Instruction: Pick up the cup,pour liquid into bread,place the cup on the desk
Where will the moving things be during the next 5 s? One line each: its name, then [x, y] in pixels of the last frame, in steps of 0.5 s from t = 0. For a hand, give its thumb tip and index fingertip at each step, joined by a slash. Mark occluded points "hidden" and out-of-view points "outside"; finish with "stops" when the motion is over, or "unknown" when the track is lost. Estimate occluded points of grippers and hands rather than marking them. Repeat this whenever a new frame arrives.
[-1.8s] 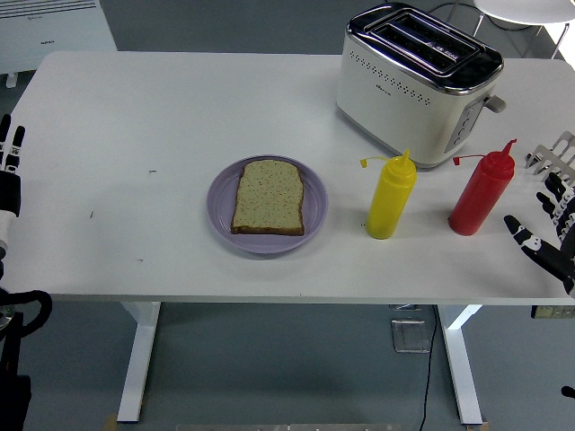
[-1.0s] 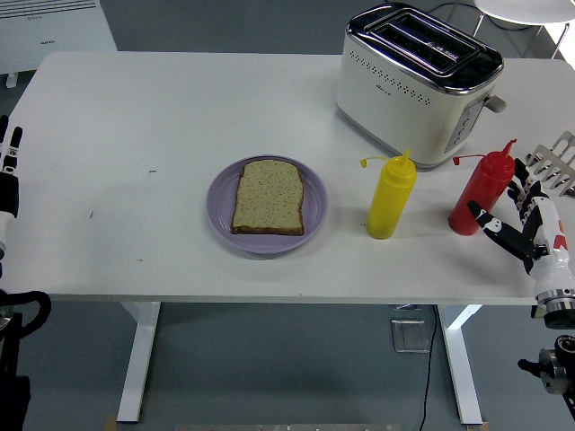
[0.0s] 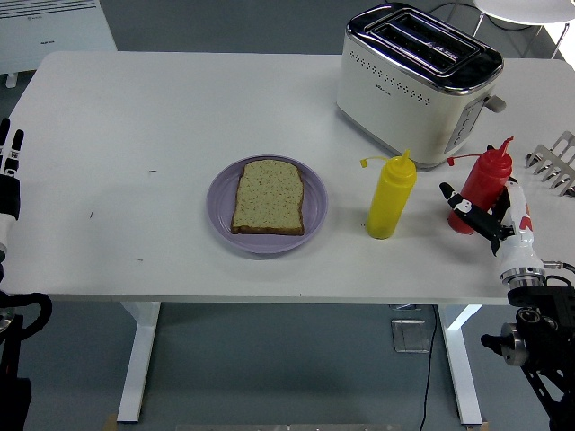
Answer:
red squeeze bottle: [481, 190] [481, 190] [488, 189] [510, 181] [532, 130] [507, 54] [435, 36] [435, 25] [436, 34] [413, 61] [409, 55]
left robot hand: [20, 131]/[6, 120] [20, 134]/[7, 123] [18, 134]/[5, 122] [17, 133]/[3, 121] [15, 132]/[1, 121] [13, 131]/[0, 120] [12, 132]/[0, 122] stops
right robot hand: [443, 186]/[490, 147] [449, 177]/[478, 150] [462, 173]/[475, 157] [486, 166]/[497, 149] [503, 121]/[512, 98] [477, 67]/[482, 39] [429, 59]/[415, 17] [432, 50]/[417, 6] [428, 56]/[413, 15] [401, 78]/[383, 39] [398, 73]/[378, 33]

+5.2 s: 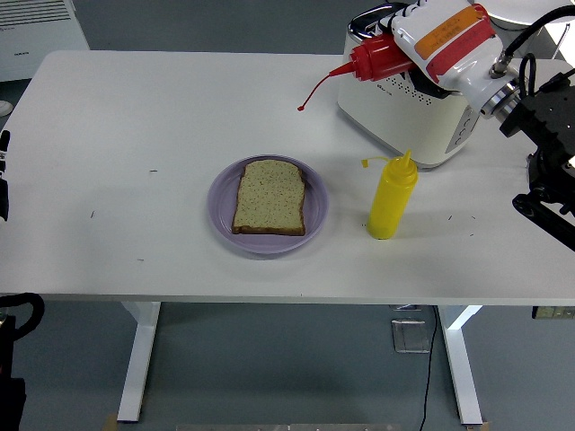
red squeeze bottle: [414, 46] [442, 0] [524, 25] [554, 80] [562, 129] [544, 160] [512, 173] [492, 181] [485, 186] [483, 186] [481, 189]
left robot hand: [6, 132]/[0, 121] [10, 134]/[0, 123] [13, 136]/[1, 124] [15, 136]/[2, 124] stops
right robot hand: [402, 66]/[382, 24] [425, 26]/[416, 0] [485, 14]/[489, 0] [532, 66]/[535, 42] [544, 112]/[551, 90] [522, 148]/[533, 124] [486, 162]/[496, 142] [468, 169]/[476, 150] [462, 173]/[470, 155] [461, 172]/[468, 155] [458, 178]/[464, 160]

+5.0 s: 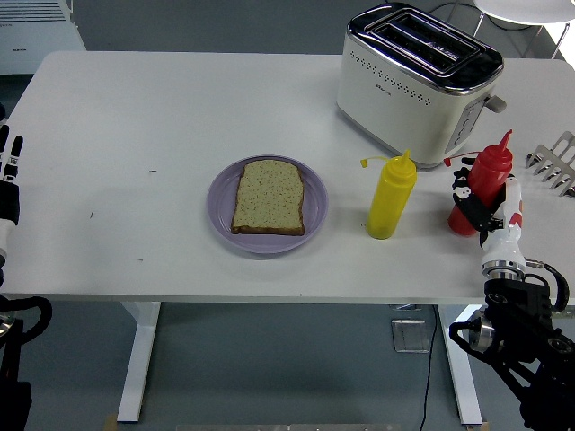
right robot hand: [458, 178]/[464, 160] [453, 179]/[472, 156] [455, 183]/[492, 151] [455, 190]/[500, 152] [465, 202]/[515, 160] [528, 207]/[557, 195] [561, 184]/[570, 171] [566, 174]/[573, 164] [571, 175]/[573, 165] [573, 173]/[573, 163] outside

